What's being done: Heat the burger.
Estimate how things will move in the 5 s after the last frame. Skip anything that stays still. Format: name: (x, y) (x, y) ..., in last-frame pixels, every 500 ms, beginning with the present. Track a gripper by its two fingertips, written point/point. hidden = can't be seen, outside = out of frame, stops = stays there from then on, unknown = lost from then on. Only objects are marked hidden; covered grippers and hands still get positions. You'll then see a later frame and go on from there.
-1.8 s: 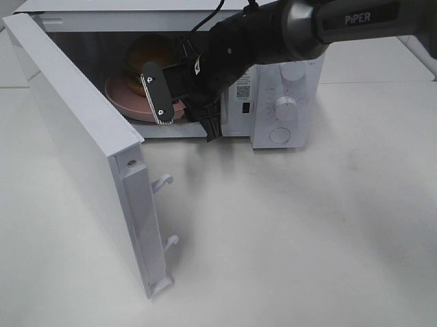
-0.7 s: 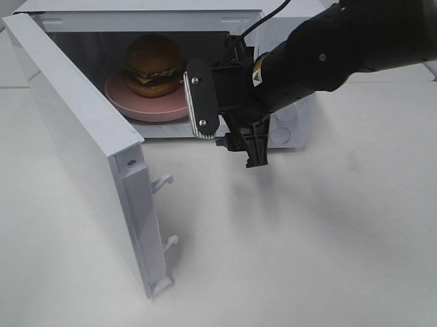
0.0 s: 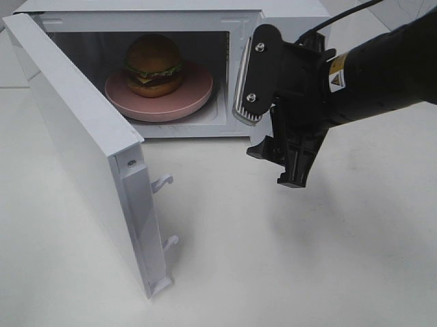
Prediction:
right gripper: (248, 151)/(251, 89) (294, 162)/(328, 111) (374, 176)/(406, 139) outside outside outside outside outside outside outside outside

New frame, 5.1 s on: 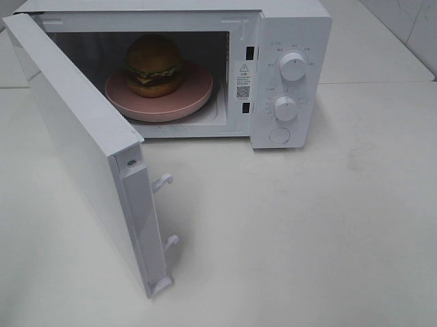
white microwave door: (87, 144) (87, 144) (87, 144) (87, 144) (87, 144) (87, 144) (114, 120) (140, 96) (143, 88) (143, 85) (143, 83)
left gripper: outside outside outside outside outside (29, 114)/(33, 119) (71, 96)/(75, 100) (113, 77)/(117, 81) (162, 67)/(168, 70) (193, 64)/(198, 66) (215, 62)/(221, 64)

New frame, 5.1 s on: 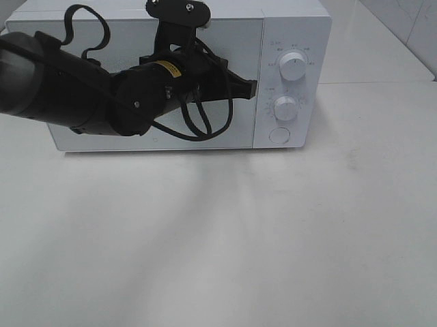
left gripper: (220, 62)/(225, 64) (183, 99)/(188, 102) (186, 167)/(193, 170) (114, 196)/(120, 201) (5, 174)/(12, 180) outside outside outside outside outside outside

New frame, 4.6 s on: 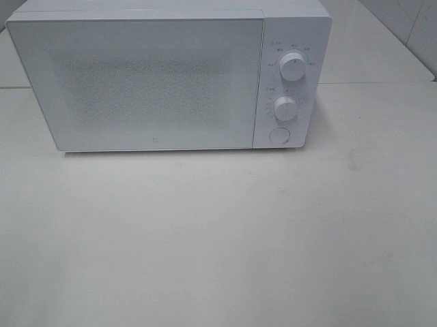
right gripper: outside outside outside outside outside (426, 58)/(436, 55) (397, 65)/(436, 61) (354, 84)/(414, 79) (318, 106)/(380, 106) (296, 143)/(358, 143) (269, 137)/(327, 137)

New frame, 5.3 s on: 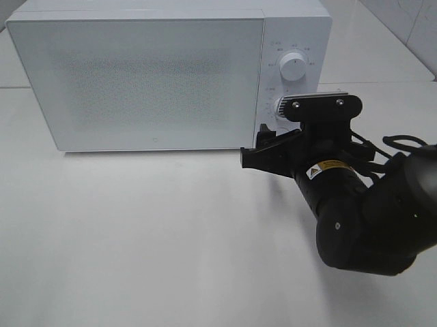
right gripper: (264, 127)/(318, 128) (264, 115)/(313, 116) (264, 104)/(309, 106) (268, 106)/(304, 106) (273, 107)/(298, 107) (273, 107)/(298, 107) (273, 106)/(298, 108) (276, 102)/(295, 113) (279, 98)/(292, 118) (282, 97)/(289, 120) (284, 96)/(286, 121)

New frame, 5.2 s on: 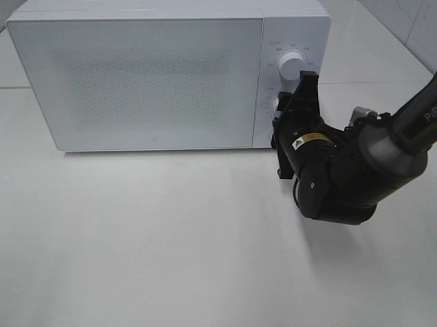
right gripper: (284, 96)/(286, 121) (284, 96)/(286, 121) (285, 96)/(285, 122) (283, 93)/(284, 124) (269, 86)/(282, 131) (259, 110)/(292, 143) (307, 161)/(352, 182) (356, 213)/(411, 220) outside outside outside

